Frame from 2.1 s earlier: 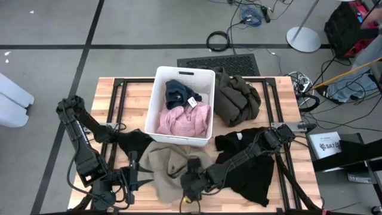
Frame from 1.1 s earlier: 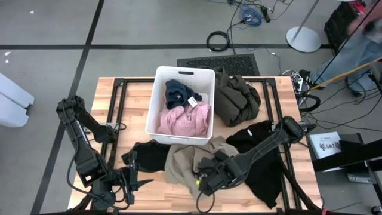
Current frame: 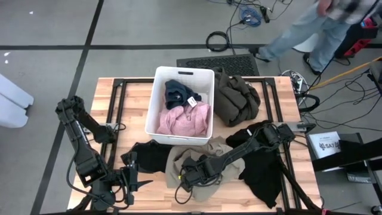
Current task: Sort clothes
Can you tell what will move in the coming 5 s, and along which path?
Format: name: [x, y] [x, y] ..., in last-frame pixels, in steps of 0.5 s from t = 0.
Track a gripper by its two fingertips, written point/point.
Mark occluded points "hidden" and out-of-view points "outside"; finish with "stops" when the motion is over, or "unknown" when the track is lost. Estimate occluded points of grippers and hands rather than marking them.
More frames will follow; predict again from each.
beige garment: [204, 167] [202, 167] [195, 167] [194, 159] [180, 130] [206, 93] [203, 96] [192, 108] [196, 117] stops
robot's left gripper: [153, 173]/[153, 181] [153, 173]/[153, 181] [153, 173]/[153, 181] [153, 173]/[153, 181] [153, 173]/[153, 181] [153, 173]/[153, 181] [157, 169]/[156, 176] [160, 167]/[159, 174] [159, 171]/[159, 178] stops
robot's right gripper: [191, 178]/[196, 171] [190, 176]/[191, 176] [185, 172]/[185, 172] [189, 154]/[189, 154] [206, 91]/[206, 91] [252, 34]/[252, 34] [203, 32]/[203, 32] [160, 78]/[160, 78] [179, 103]/[179, 103] [183, 104]/[184, 103] [181, 89]/[184, 83]

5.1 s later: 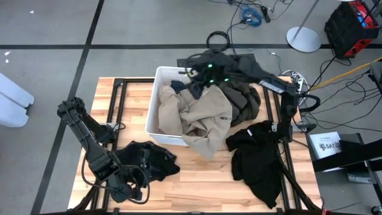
beige garment: [196, 116] [196, 115] [196, 115] [196, 115] [196, 115] [196, 115] [196, 115] [196, 115] [195, 113] [191, 110] [180, 110]
robot's left gripper: [161, 170]/[160, 177] [166, 164]/[165, 170] [165, 169]/[164, 176] [169, 167]/[168, 174] stops
robot's right gripper: [187, 87]/[191, 81] [214, 111]/[219, 105] [227, 145]/[230, 137] [228, 149]/[228, 145] [226, 136]/[226, 134] [228, 138]/[228, 133] [229, 140]/[229, 130] [225, 134]/[226, 126] [224, 129]/[224, 125] [217, 102]/[217, 102] [176, 87]/[176, 87]

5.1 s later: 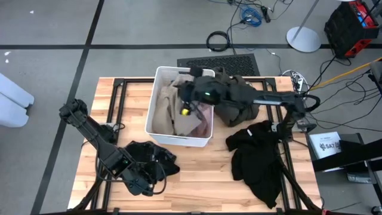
robot's left gripper: [168, 168]/[167, 175] [167, 168]/[166, 175] [166, 166]/[165, 173] [167, 164]/[166, 170] [167, 164]/[166, 171] [166, 165]/[166, 171] [167, 165]/[166, 172] [169, 168]/[168, 175] [176, 174]/[175, 180] [187, 176]/[185, 183] [188, 152]/[189, 158]
robot's right gripper: [173, 88]/[173, 88] [171, 100]/[171, 100] [183, 98]/[183, 98] [177, 98]/[180, 93] [179, 91]/[183, 84] [191, 129]/[192, 121] [213, 181]/[213, 170] [227, 182]/[231, 174] [234, 142]/[241, 138] [229, 118]/[236, 115] [226, 131]/[232, 127]

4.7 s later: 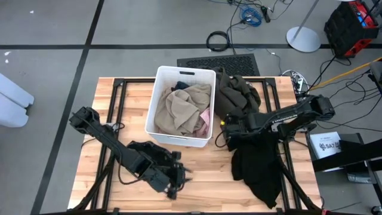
beige garment: [181, 110] [179, 111] [178, 112] [169, 112] [155, 100] [152, 98] [151, 97] [151, 97] [149, 94] [146, 90] [146, 89]
white plastic basket: [181, 106] [180, 107] [178, 108] [169, 109] [156, 99] [151, 97] [150, 97] [150, 97] [148, 94] [144, 90] [143, 90]
robot's left gripper: [193, 171]/[193, 178] [183, 146]/[184, 152] [170, 160]/[170, 167] [158, 159]/[159, 166] [156, 161]/[157, 169] [156, 161]/[157, 168] [154, 160]/[155, 168] [148, 147]/[150, 153] [138, 132]/[140, 136] [132, 122]/[135, 126] [141, 130]/[143, 135]
robot's right gripper: [229, 121]/[236, 118] [217, 135]/[222, 130] [204, 141]/[208, 135] [179, 149]/[182, 143] [152, 129]/[156, 123] [144, 131]/[147, 125] [151, 146]/[153, 139] [176, 137]/[180, 129] [191, 136]/[196, 128] [194, 140]/[199, 131] [215, 125]/[221, 118]

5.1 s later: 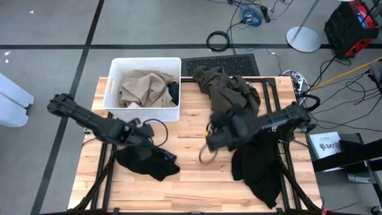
black t-shirt with white tag: [257, 162] [257, 162] [256, 163] [227, 163] [191, 163] [163, 163] [167, 164] [165, 165] [161, 165] stops
small black garment: [148, 160] [148, 160] [148, 160] [148, 160] [148, 160] [148, 160] [148, 160] [148, 160] [147, 161] [144, 165] [143, 167]
robot's left gripper: [148, 136]/[150, 141] [162, 159]/[160, 165] [162, 160]/[160, 166] [162, 160]/[160, 167] [161, 168]/[158, 175] [157, 166]/[154, 173] [151, 151]/[149, 158] [142, 177]/[137, 184] [144, 178]/[140, 185] [160, 186]/[156, 192] [169, 189]/[166, 194]
robot's right gripper: [215, 118]/[222, 112] [237, 143]/[243, 137] [248, 161]/[253, 156] [233, 160]/[234, 160] [185, 157]/[185, 157] [165, 124]/[165, 124] [156, 125]/[156, 125] [154, 132]/[153, 128] [162, 138]/[160, 130] [190, 154]/[189, 144] [204, 158]/[208, 147]

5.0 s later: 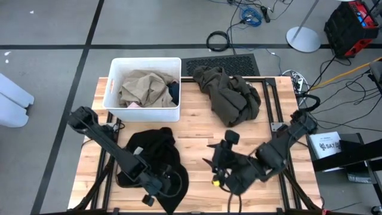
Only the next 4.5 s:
black t-shirt with white tag: [160, 165] [160, 165] [159, 165] [158, 160] [156, 156] [153, 153] stops
robot's left gripper: [169, 189]/[166, 194] [175, 186]/[171, 194] [173, 182]/[168, 191] [174, 177]/[174, 178] [166, 148]/[166, 148] [144, 144]/[144, 144] [136, 133]/[136, 133] [133, 133]/[134, 134] [132, 139]/[133, 144] [152, 138]/[152, 144]
robot's right gripper: [204, 158]/[208, 147] [210, 172]/[213, 160] [208, 169]/[212, 157] [209, 170]/[212, 158] [210, 171]/[213, 160] [211, 173]/[214, 161] [210, 173]/[213, 162] [211, 172]/[214, 160] stops

